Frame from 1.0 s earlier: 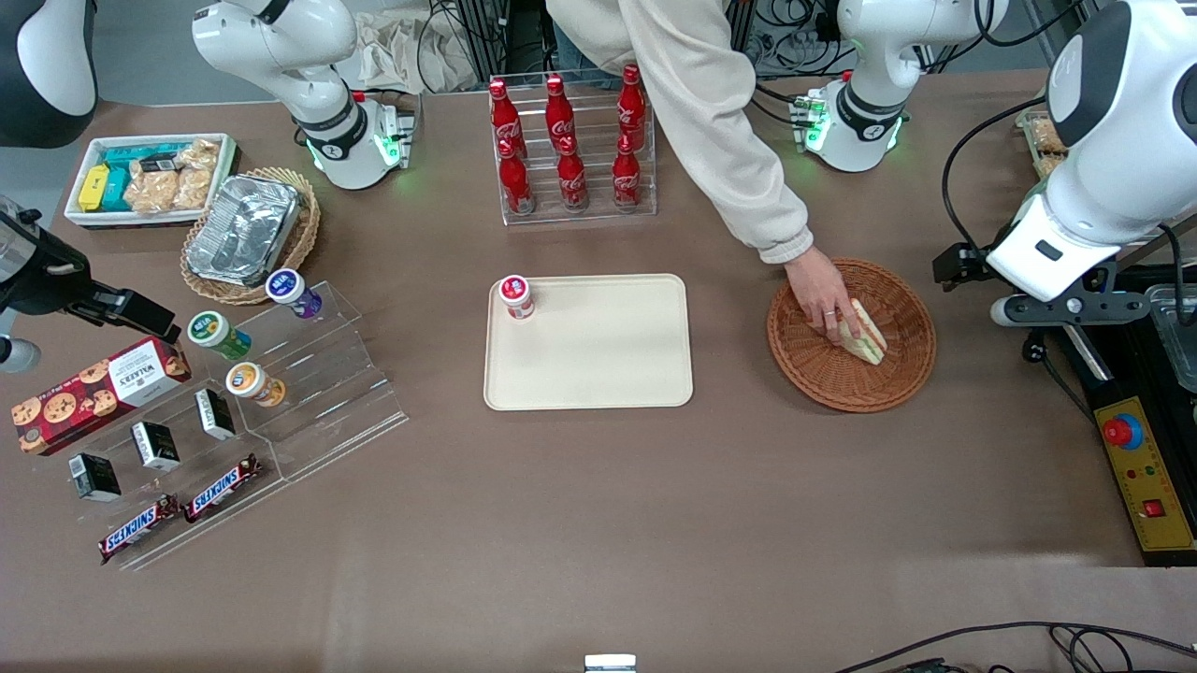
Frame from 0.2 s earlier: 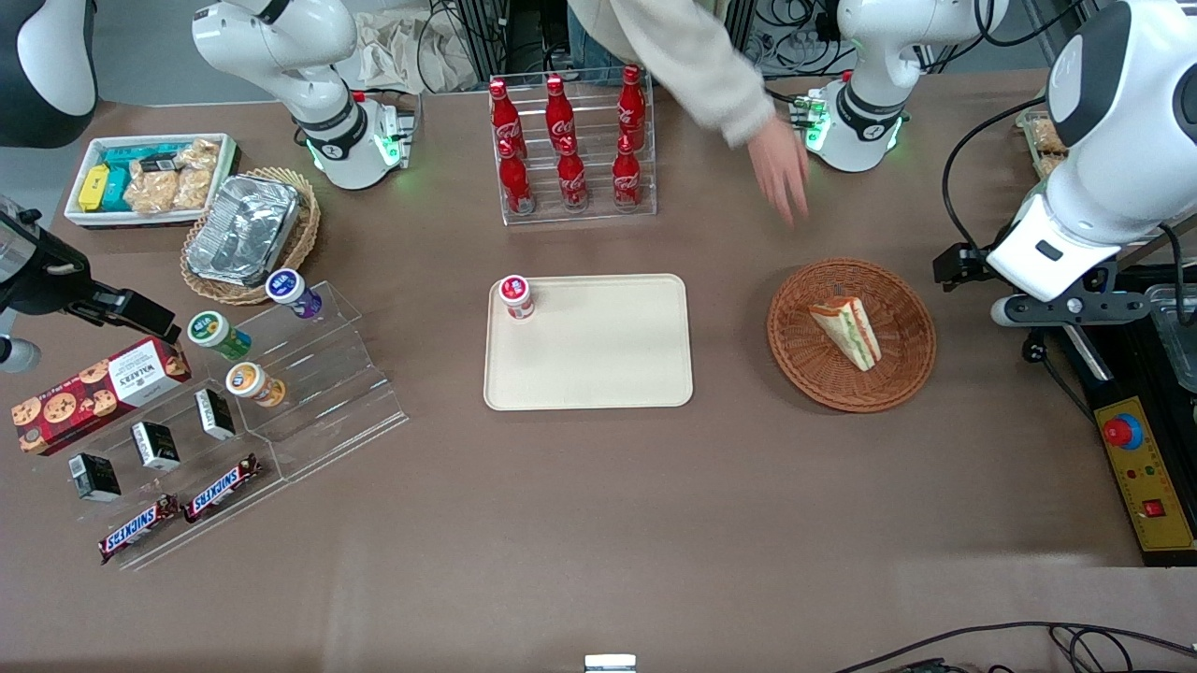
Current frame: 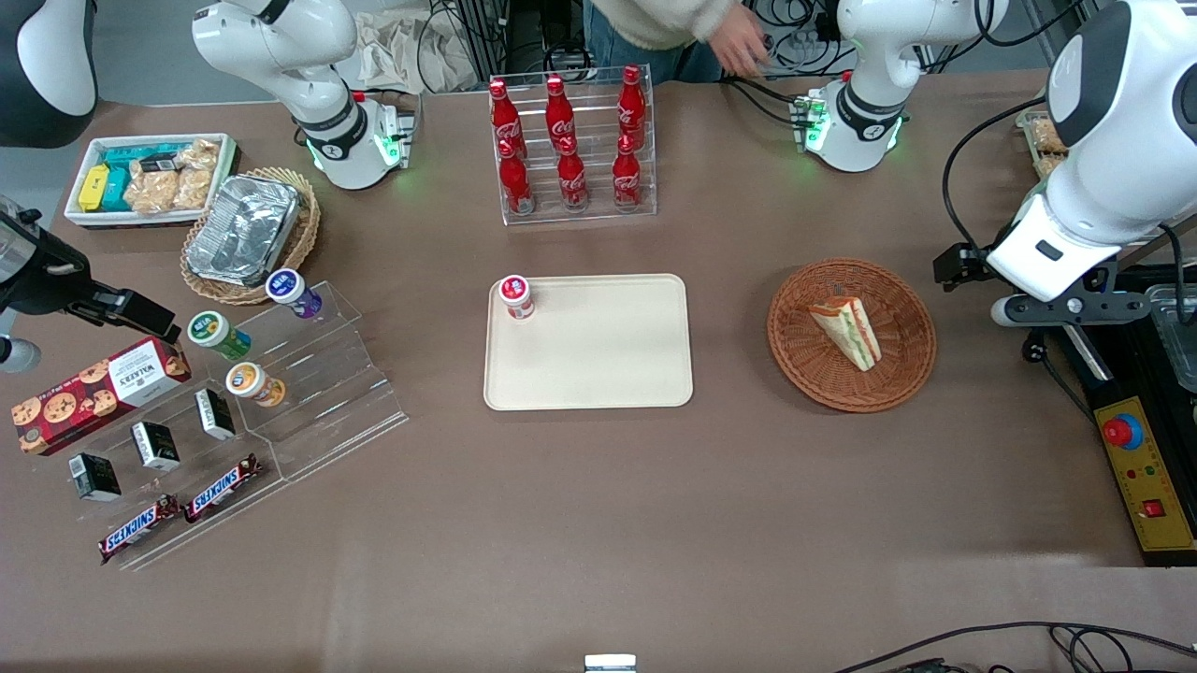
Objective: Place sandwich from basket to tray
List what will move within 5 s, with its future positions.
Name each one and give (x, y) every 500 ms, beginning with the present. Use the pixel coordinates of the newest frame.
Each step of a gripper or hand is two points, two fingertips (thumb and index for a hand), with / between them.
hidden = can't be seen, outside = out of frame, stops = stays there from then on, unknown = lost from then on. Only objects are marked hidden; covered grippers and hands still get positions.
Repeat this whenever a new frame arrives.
wrapped triangular sandwich: (849, 331) (849, 331) (849, 331) (849, 331) (849, 331) (853, 334) (866, 327) (880, 319) (878, 311) (835, 302) (791, 298)
hand on the left: outside outside outside (509, 45)/(498, 56) (519, 37)/(510, 49) (607, 35)/(598, 47) (548, 26)/(540, 38) (490, 17)/(482, 28) (468, 17)/(461, 27) (533, 36)/(526, 49) (591, 50)/(584, 65)
gripper: (948, 285)/(1022, 282) (942, 284)/(1013, 277) (905, 285)/(966, 273) (853, 307)/(904, 285) (842, 324)/(888, 302) (834, 328)/(874, 303) (836, 330)/(861, 314) (860, 320)/(871, 312) (891, 300)/(899, 296) (839, 281)/(848, 276) (766, 271)/(775, 268)

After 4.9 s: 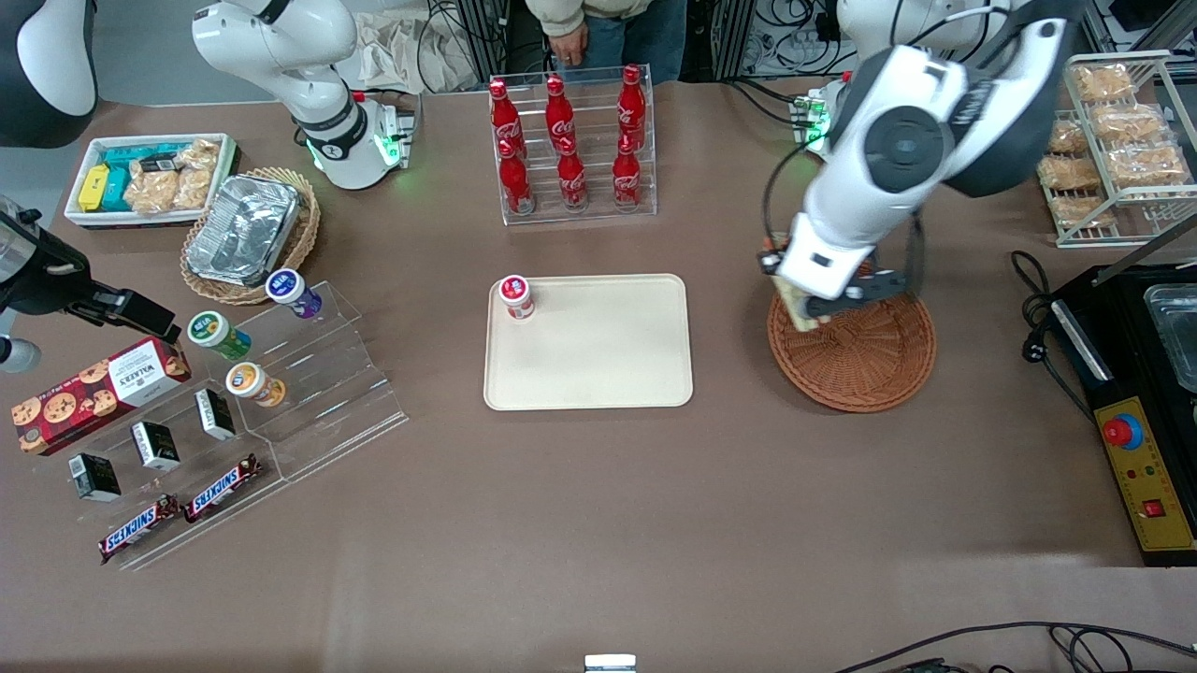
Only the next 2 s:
wrapped triangular sandwich: (802, 295) (753, 309) (704, 322) (656, 335) (656, 335)
hand on the left: (584, 50)/(576, 65) (618, 49)/(610, 62) (652, 47)/(643, 59) (683, 44)/(674, 56) (647, 29)/(637, 42)
gripper: (787, 271)/(796, 268) (701, 289)/(710, 288) (634, 304)/(642, 303) (648, 315)/(656, 315) (645, 329)/(686, 329)

